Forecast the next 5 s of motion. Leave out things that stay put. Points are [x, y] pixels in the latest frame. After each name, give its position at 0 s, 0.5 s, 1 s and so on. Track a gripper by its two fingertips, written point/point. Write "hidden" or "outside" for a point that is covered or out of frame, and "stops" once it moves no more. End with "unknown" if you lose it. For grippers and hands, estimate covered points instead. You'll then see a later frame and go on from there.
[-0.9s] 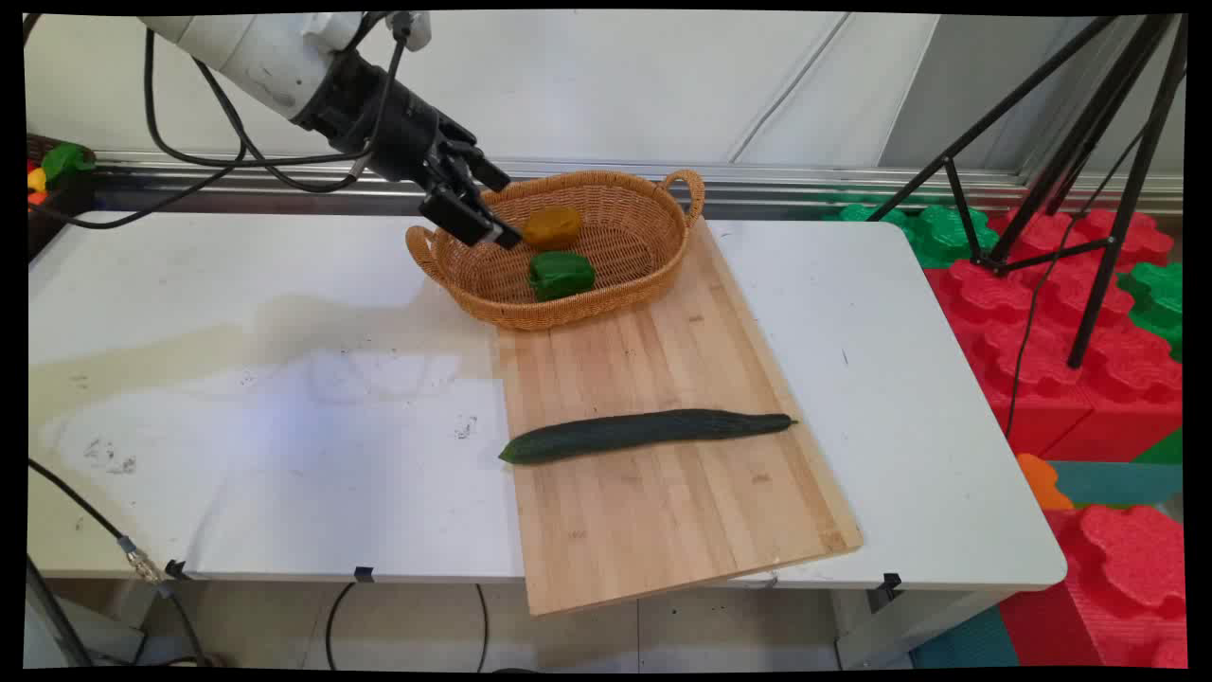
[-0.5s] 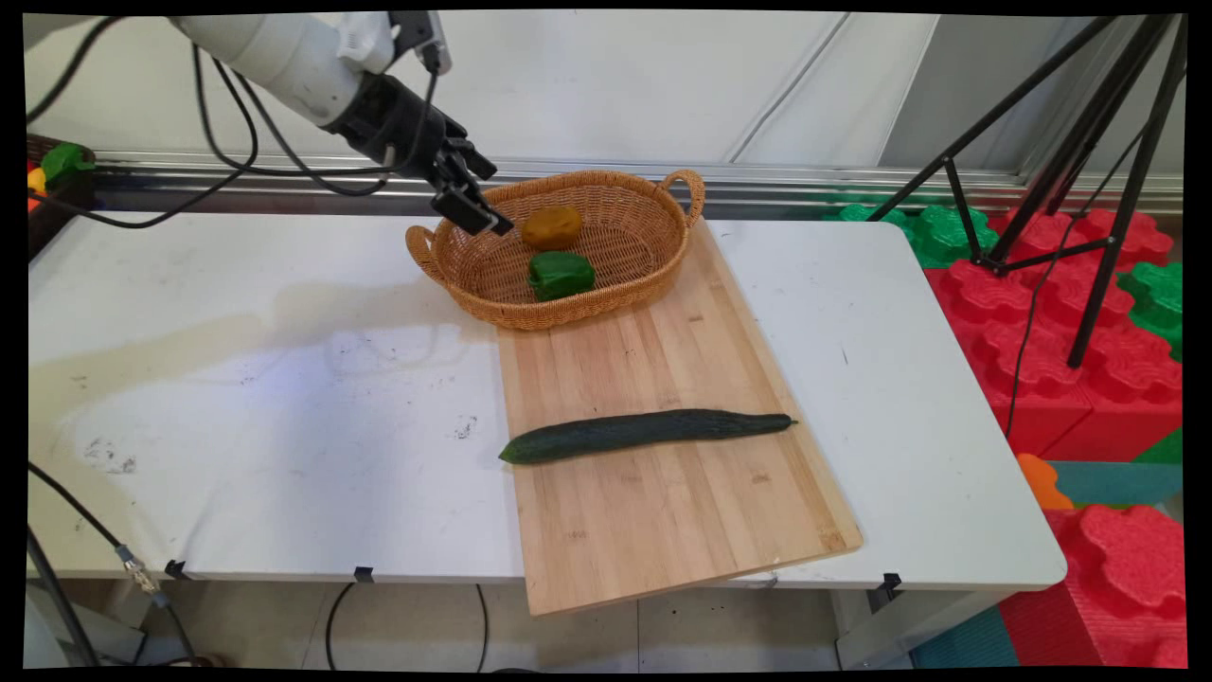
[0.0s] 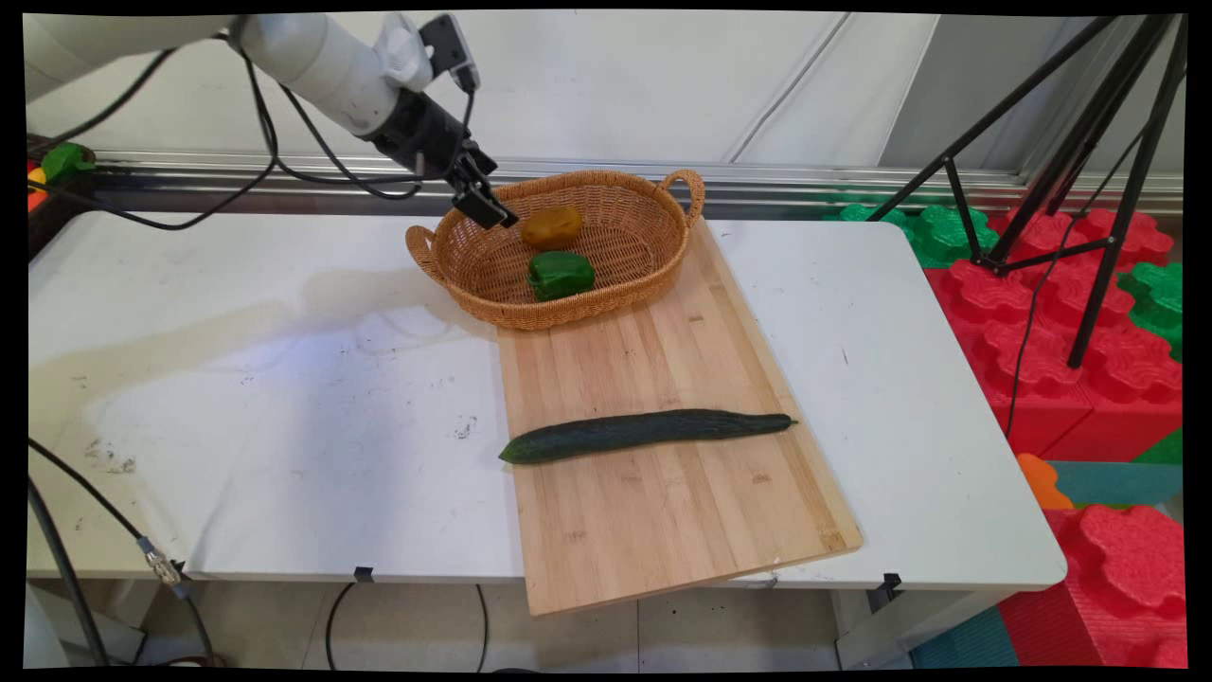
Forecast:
yellow-brown potato: [551, 229] [551, 229] [551, 229] [551, 229] [553, 225] [553, 214] [549, 197] [551, 184] [561, 191] [588, 230] [617, 289]
black robot gripper: [513, 222]/[492, 169] [529, 231]/[508, 181] [545, 243]/[528, 197] [558, 244]/[543, 202] [564, 241]/[552, 208] [565, 231]/[556, 205] [565, 214]/[555, 189] [566, 200]/[556, 174] [577, 209]/[567, 181] [605, 252]/[595, 220] [634, 308]/[624, 276]

